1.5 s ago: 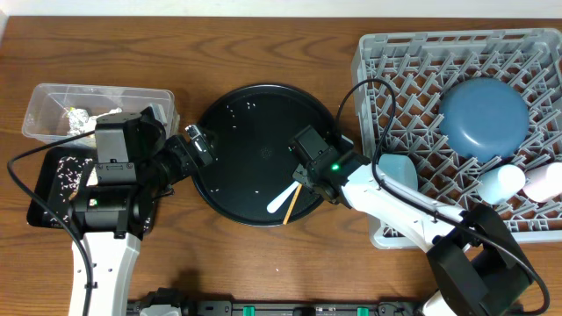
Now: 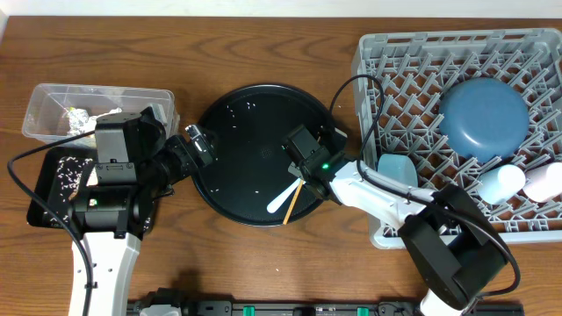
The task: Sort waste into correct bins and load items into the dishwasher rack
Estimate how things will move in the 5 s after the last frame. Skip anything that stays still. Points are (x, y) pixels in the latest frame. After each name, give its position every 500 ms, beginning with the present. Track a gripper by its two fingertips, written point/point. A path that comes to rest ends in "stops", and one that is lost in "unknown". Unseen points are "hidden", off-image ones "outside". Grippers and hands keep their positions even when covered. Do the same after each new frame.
wooden chopstick: (304, 176) (304, 176) (299, 172) (310, 152) (400, 158) (436, 167) (436, 177) (436, 183) stops
robot's right gripper: (305, 162)/(311, 165) (306, 161)/(310, 164) (305, 158)/(305, 158) (313, 132)/(313, 132) (430, 134)/(430, 134) (430, 141)/(430, 141) (417, 135)/(447, 135) (407, 125)/(419, 127) (305, 166)/(308, 166) (283, 191)/(285, 192) (285, 195)/(288, 196)

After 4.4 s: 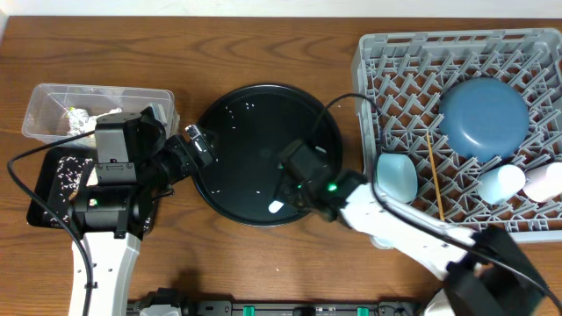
pale blue plastic knife: (297, 186) (297, 186) (294, 184) (295, 182) (297, 181) (297, 177) (294, 177) (292, 176) (284, 173) stops
round black tray: (267, 154) (267, 154) (266, 154) (266, 153) (266, 153) (263, 155) (263, 155) (261, 154) (256, 147) stops
robot's right gripper: (284, 190)/(285, 191) (285, 196)/(287, 197) (285, 193)/(292, 196) (289, 188)/(298, 193) (296, 187)/(298, 188) (296, 183)/(296, 183) (295, 181)/(298, 182) (292, 178)/(301, 181) (291, 174)/(291, 174) (296, 145)/(296, 145) (299, 140)/(303, 141)

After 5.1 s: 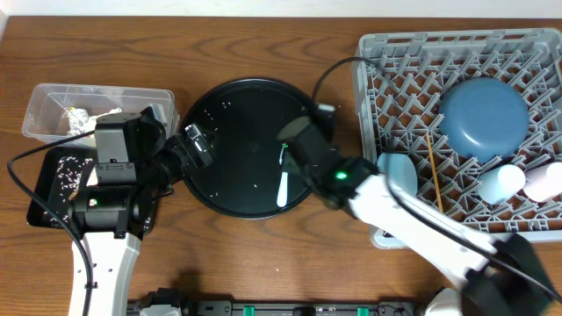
pale blue plastic knife: (284, 173) (281, 170) (276, 166) (274, 166) (273, 164) (269, 159) (269, 156) (276, 156) (276, 156) (276, 155) (271, 154)
round black tray: (256, 147) (253, 145) (249, 140) (249, 140) (247, 139) (244, 135) stops
robot's right gripper: (290, 146)/(299, 147) (277, 168)/(281, 169) (277, 167)/(277, 167) (280, 169)/(280, 169) (267, 175)/(278, 177) (268, 175)/(268, 175) (277, 177)/(277, 177) (274, 168)/(274, 168) (265, 173)/(277, 176) (274, 179)/(274, 179) (274, 179)/(274, 179)

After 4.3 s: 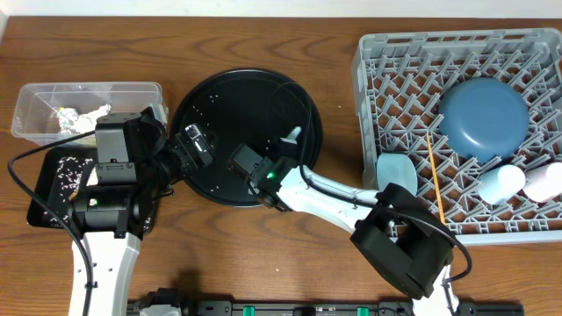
pale blue plastic knife: (278, 155) (273, 154) (268, 153) (268, 152) (268, 152) (268, 152) (265, 152) (270, 147) (395, 165) (412, 159) (423, 155)
robot's right gripper: (271, 180)/(279, 182) (274, 179)/(274, 179) (269, 177)/(269, 177) (268, 176)/(268, 176) (267, 176)/(267, 176) (268, 177)/(268, 177) (268, 176)/(268, 176) (279, 166)/(279, 166) (384, 145)/(384, 145) (429, 154)/(429, 154) (447, 160)/(447, 160)

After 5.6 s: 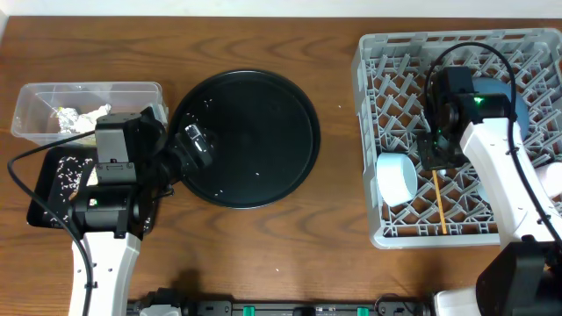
robot's right gripper: (440, 161)/(441, 161) (421, 164)/(460, 160) (426, 151)/(479, 150) (429, 150)/(483, 151) (428, 150)/(483, 151) (435, 151)/(493, 152) (472, 186)/(543, 192) (491, 243)/outside (477, 210)/(546, 216) (437, 169)/(493, 170) (421, 170)/(470, 171)

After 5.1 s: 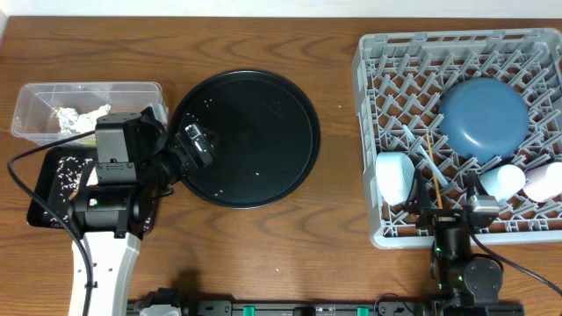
robot's left gripper: (179, 152)/(213, 130) (179, 152)/(213, 130) (179, 152)/(213, 130) (177, 151)/(211, 130) (113, 185)/(154, 168) (137, 207)/(174, 191) (147, 175)/(181, 165) (155, 182)/(188, 171) stops
robot's right gripper: (418, 171)/(466, 173) (412, 178)/(457, 180) stops

